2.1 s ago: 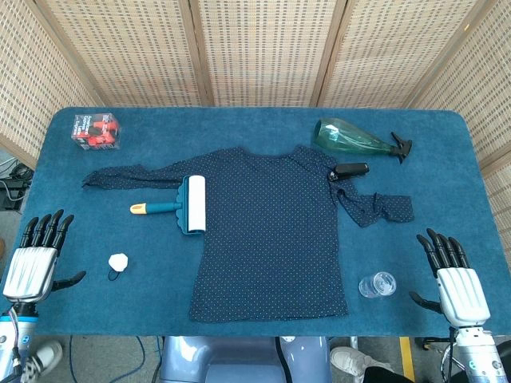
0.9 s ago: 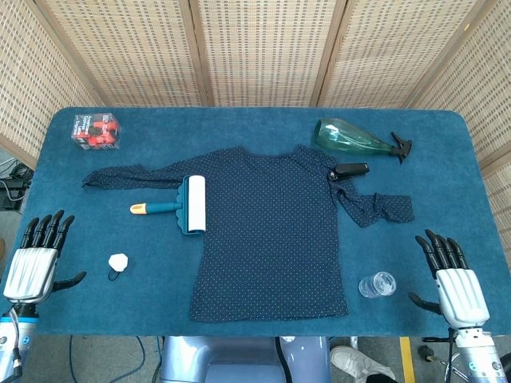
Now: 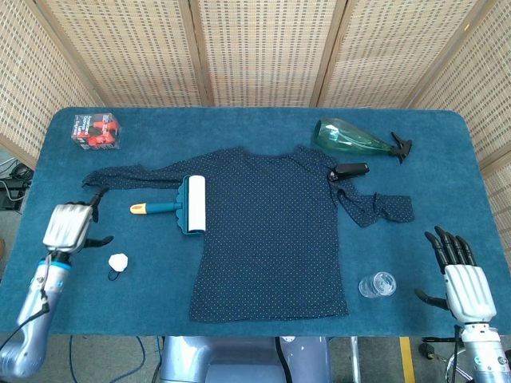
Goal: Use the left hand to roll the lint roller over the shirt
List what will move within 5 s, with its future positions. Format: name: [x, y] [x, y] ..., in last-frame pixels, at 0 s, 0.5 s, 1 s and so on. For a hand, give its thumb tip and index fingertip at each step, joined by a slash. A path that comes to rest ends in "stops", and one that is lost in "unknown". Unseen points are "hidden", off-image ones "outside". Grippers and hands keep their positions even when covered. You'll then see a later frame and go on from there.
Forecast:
teal lint roller with white roll: [184, 205] [184, 205] [184, 205] [184, 205] [184, 205] [189, 206] [201, 211] [212, 221] [217, 225] [228, 225] [246, 225]
left robot hand: [113, 237]/[108, 187] [133, 220]/[132, 191] [147, 217]/[148, 193] [155, 216]/[156, 198] [162, 216]/[160, 202] [169, 217]/[166, 203] [180, 221]/[177, 207] [191, 229]/[188, 215] [195, 231]/[194, 218] [206, 231]/[206, 217] [223, 231]/[224, 216]
right robot hand: [415, 290]/[426, 232] [421, 286]/[433, 230] [422, 285]/[435, 229] [423, 285]/[436, 230] [423, 285]/[437, 229] [424, 284]/[438, 228] stops

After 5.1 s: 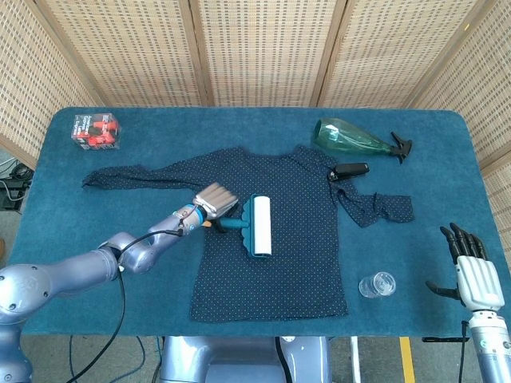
teal lint roller with white roll: [249, 225] [258, 229] [231, 223] [213, 217] [230, 218] [252, 222] [239, 219] [207, 213] [191, 210] [200, 211] [222, 212]
left robot hand: [226, 231]/[228, 216] [236, 235]/[237, 221] [208, 230]/[209, 216] [191, 225]/[189, 212] [208, 226]/[207, 212] [229, 230]/[231, 216] [216, 228]/[217, 214] [185, 223]/[184, 209] [169, 220]/[167, 206] [178, 221]/[176, 207] [199, 222]/[199, 207]
right robot hand: [426, 282]/[441, 227] [426, 282]/[442, 227] [424, 283]/[439, 228] [422, 285]/[435, 229] [423, 284]/[436, 229] [426, 283]/[440, 228] [423, 284]/[437, 229] [418, 286]/[429, 231] [415, 287]/[425, 232] [416, 287]/[427, 232] [418, 287]/[429, 231]

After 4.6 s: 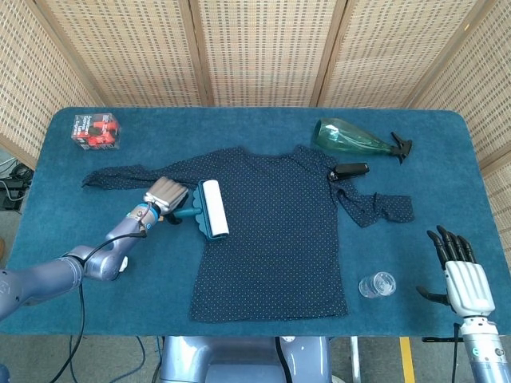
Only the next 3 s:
teal lint roller with white roll: [203, 211] [226, 213] [247, 215] [250, 216] [223, 212] [199, 209] [184, 207]
left robot hand: [180, 221]/[179, 207] [203, 222]/[204, 208] [223, 223]/[226, 209] [225, 225]/[229, 211] [200, 223]/[201, 209] [176, 220]/[175, 206] [161, 219]/[159, 205]

